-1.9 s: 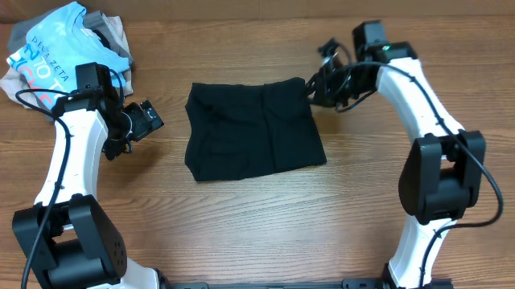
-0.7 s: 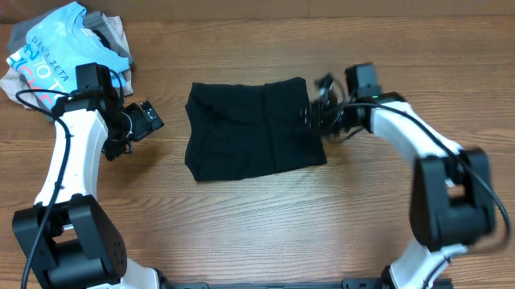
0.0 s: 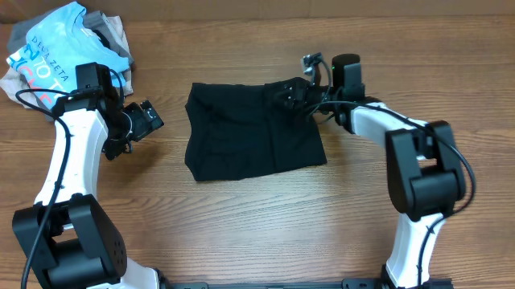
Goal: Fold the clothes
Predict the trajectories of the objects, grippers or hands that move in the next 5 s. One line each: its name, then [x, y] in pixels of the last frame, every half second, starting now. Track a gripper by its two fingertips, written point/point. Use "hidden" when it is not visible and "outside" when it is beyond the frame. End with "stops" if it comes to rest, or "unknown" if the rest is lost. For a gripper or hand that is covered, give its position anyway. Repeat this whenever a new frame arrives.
black garment: [254, 130] [254, 130] [254, 130] [254, 130] [254, 130] [254, 130] [255, 130] [256, 130] [255, 132] [234, 138] [212, 141]
robot's left gripper: [126, 144]/[158, 121] [127, 145]/[158, 122] [133, 144]/[164, 121] [160, 138]/[191, 120] [172, 146]/[200, 130] [173, 135]/[201, 123] [203, 127]/[228, 120] [208, 134]/[229, 128] [216, 135]/[216, 135] [186, 144]/[186, 144] [163, 122]/[163, 122]
robot's right gripper: [271, 96]/[276, 97] [262, 105]/[268, 107] [269, 66]/[284, 69] [320, 99]/[357, 110] [328, 103]/[365, 114] [328, 101]/[365, 113] [328, 101]/[365, 113] [328, 101]/[365, 113] [328, 101]/[365, 113] [328, 101]/[365, 113] [325, 99]/[362, 111]

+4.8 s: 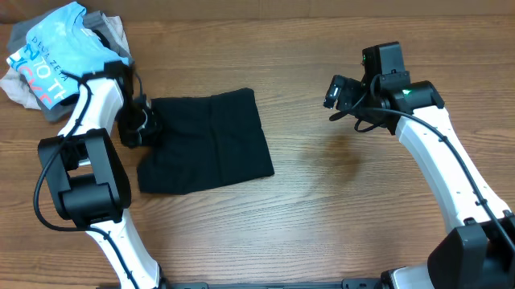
black garment: [206, 142] [221, 139] [230, 136] [230, 136] [230, 135] [230, 135] [230, 135] [230, 135] [231, 136] [239, 134] [243, 133]
robot's left gripper: [160, 141]/[160, 141] [200, 102]/[200, 102] [244, 111]/[255, 112] [257, 113]/[267, 114] [160, 114]/[196, 101] [187, 116]/[216, 100] [198, 121]/[224, 106] [209, 114]/[220, 107] [232, 95]/[232, 95] [258, 82]/[262, 79] [270, 96]/[297, 84]
robot's right gripper: [327, 98]/[364, 110] [316, 107]/[351, 118] [311, 113]/[345, 124] stops

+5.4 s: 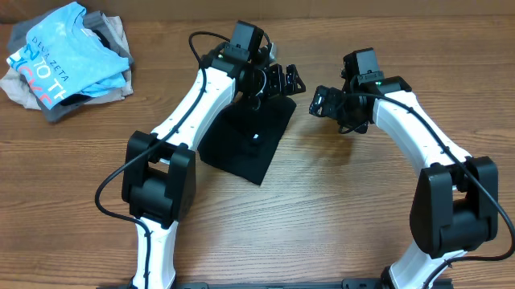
black garment: [246, 132] [246, 132] [246, 132] [246, 132] [247, 132] [247, 132] [250, 134] [255, 138] stops
robot's left gripper: [277, 98]/[307, 85] [263, 95]/[295, 83] [274, 95]/[309, 88] [166, 95]/[206, 90] [188, 101]/[221, 105] [219, 121]/[239, 128] [240, 147]/[240, 147] [251, 162]/[279, 174] [267, 128]/[293, 135] [256, 103]/[284, 104] [125, 107]/[153, 79]
robot's right gripper: [311, 111]/[344, 122] [347, 109]/[377, 128] [384, 111]/[412, 136] [384, 111]/[412, 135] [381, 110]/[408, 134] [381, 110]/[408, 134] [381, 109]/[408, 134] [380, 107]/[407, 131] [376, 102]/[401, 127] [345, 98]/[372, 115] [283, 104]/[309, 105]

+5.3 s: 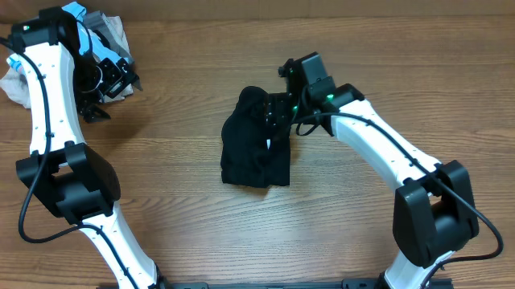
black garment: [256, 140] [259, 137] [266, 131] [273, 126] [279, 125] stops
robot's right gripper: [262, 114]/[288, 111] [253, 118]/[277, 116] [271, 113]/[272, 113] [305, 86]/[305, 86] [329, 110]/[358, 115] [325, 93]/[356, 106] [302, 97]/[331, 109] [285, 123]/[312, 134] [296, 129]/[310, 134] [309, 135]/[313, 136] [282, 116]/[310, 124]

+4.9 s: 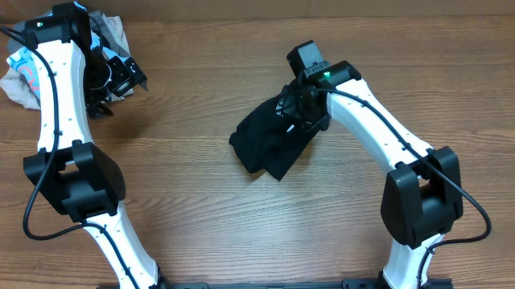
black garment: [280, 127] [280, 127] [287, 136] [299, 149] [300, 149] [301, 149] [302, 149] [307, 148] [312, 147] [319, 147] [330, 148]
robot's right gripper: [282, 114]/[311, 123] [286, 131]/[305, 136] [310, 143]/[313, 144] [327, 157]/[331, 157] [349, 166]/[366, 166] [308, 129]/[339, 131] [317, 127]/[347, 130] [340, 124]/[344, 125] [366, 137]/[374, 138] [362, 150]/[386, 154] [379, 161]/[403, 170]

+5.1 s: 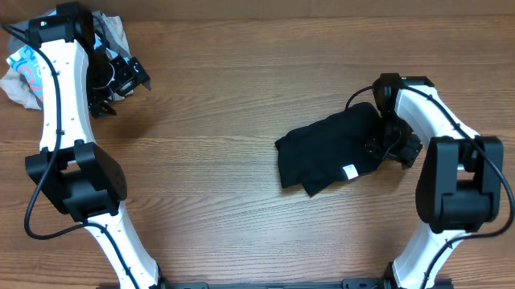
black garment: [332, 148] [333, 148] [333, 148] [333, 148] [333, 148] [333, 148] [333, 148] [336, 150] [341, 153] stops
robot's right gripper: [379, 161]/[404, 169] [381, 141]/[413, 158] [321, 153]/[351, 158] [316, 179]/[327, 180] [324, 190]/[324, 190] [329, 204]/[329, 204] [363, 132]/[363, 132] [379, 143]/[379, 143] [402, 162]/[402, 162] [392, 118]/[404, 127] [305, 146]/[305, 146]

